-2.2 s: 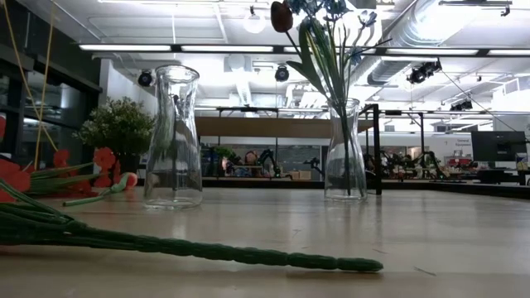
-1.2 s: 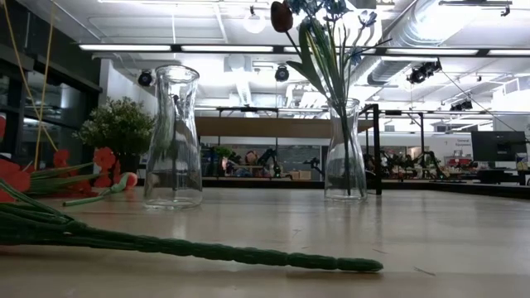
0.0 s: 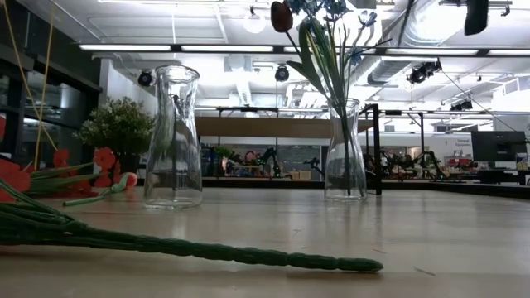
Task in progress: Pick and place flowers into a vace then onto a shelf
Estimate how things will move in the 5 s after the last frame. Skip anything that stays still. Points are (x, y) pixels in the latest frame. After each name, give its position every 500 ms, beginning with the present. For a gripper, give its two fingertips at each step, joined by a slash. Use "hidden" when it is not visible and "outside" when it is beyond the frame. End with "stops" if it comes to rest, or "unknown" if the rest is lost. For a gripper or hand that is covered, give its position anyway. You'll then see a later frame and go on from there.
purple flower bunch: (410, 7) (378, 8) (376, 12) (367, 17) (364, 21) (364, 26) (361, 29) (361, 35) (365, 45) (368, 50) (371, 51)
dark red tulip: (315, 76) (315, 76) (315, 76) (315, 76) (315, 76) (315, 77) (317, 78) (319, 79) (322, 81) (325, 82) (328, 83)
robot's right gripper: outside outside (374, 4)/(374, 4) (361, 17)/(361, 17) (359, 30)/(359, 30) (358, 39)/(359, 40) (354, 34)/(355, 38) (352, 36)/(353, 42) (355, 33)/(357, 44) (383, 30)/(380, 47) (397, 24)/(392, 42)

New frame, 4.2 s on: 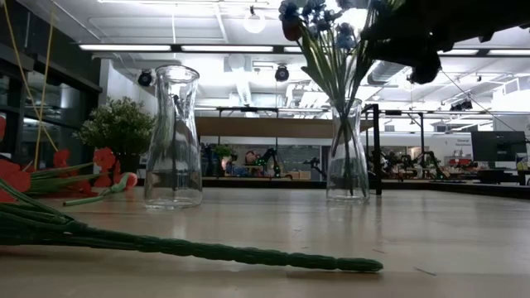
purple flower bunch: (367, 50) (369, 51) (372, 52) (374, 53) (376, 54) (377, 54) (377, 55) (378, 56) (377, 60) (376, 69) (374, 73)
blue flower bunch: (335, 71) (338, 71) (341, 71) (344, 71) stops
dark red tulip: (323, 82) (326, 83) (329, 83) (332, 84) (335, 84) stops
robot's right gripper: (364, 37)/(365, 52) (392, 25)/(388, 42) (401, 26)/(394, 46) (405, 13)/(396, 36) outside/(396, 23) outside/(399, 14) outside outside outside outside outside

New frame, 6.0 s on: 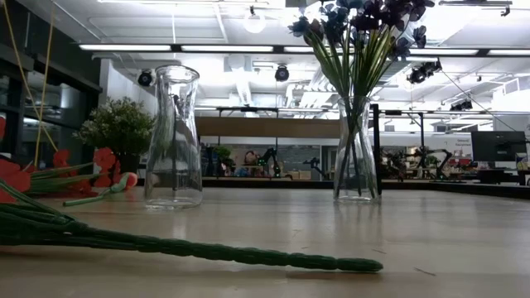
robot's left gripper: outside outside outside outside outside outside outside outside outside/(10, 144) outside outside/(3, 225)

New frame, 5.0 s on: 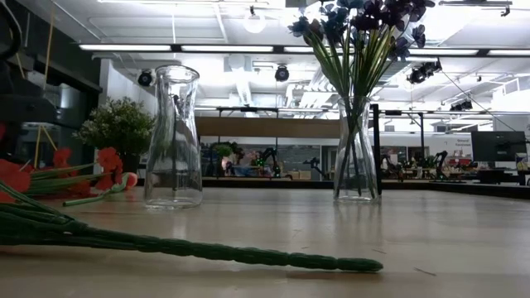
red flower bunch: (57, 176) (57, 176) (60, 167) (54, 149) (99, 94) (144, 39) (168, 6) (162, 5) (156, 3) (155, 4) (160, 6)
robot's left gripper: outside/(3, 225) outside outside outside outside (89, 12)/(94, 9) outside outside outside outside outside

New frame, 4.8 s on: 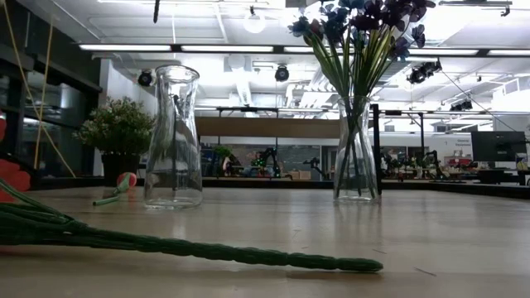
red flower bunch: (157, 6) (163, 5) (171, 6) (179, 9) (180, 12) (181, 14) (181, 16) (181, 23) (176, 28) (168, 38) (174, 63)
robot's left gripper: outside outside outside outside outside (199, 21)/(203, 18) (196, 33)/(199, 30) (194, 46)/(200, 41) (188, 46)/(198, 37) (177, 50)/(190, 35) (181, 40)/(194, 29)

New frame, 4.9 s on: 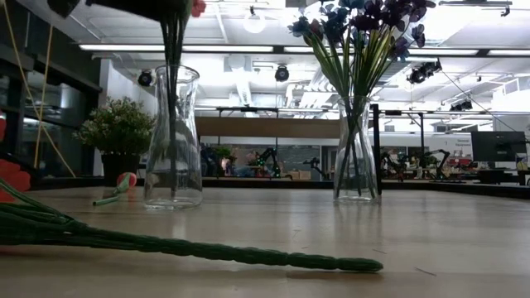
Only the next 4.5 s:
red flower bunch: (173, 62) (177, 65) (179, 66) stops
robot's left gripper: (183, 39)/(197, 27) (160, 54)/(172, 45) (118, 37)/(125, 22) (70, 54)/(83, 45) (81, 97)/(103, 93) (84, 136)/(105, 132) (93, 147)/(112, 140) (124, 153)/(142, 149) (118, 169)/(136, 167) (120, 192)/(138, 188)

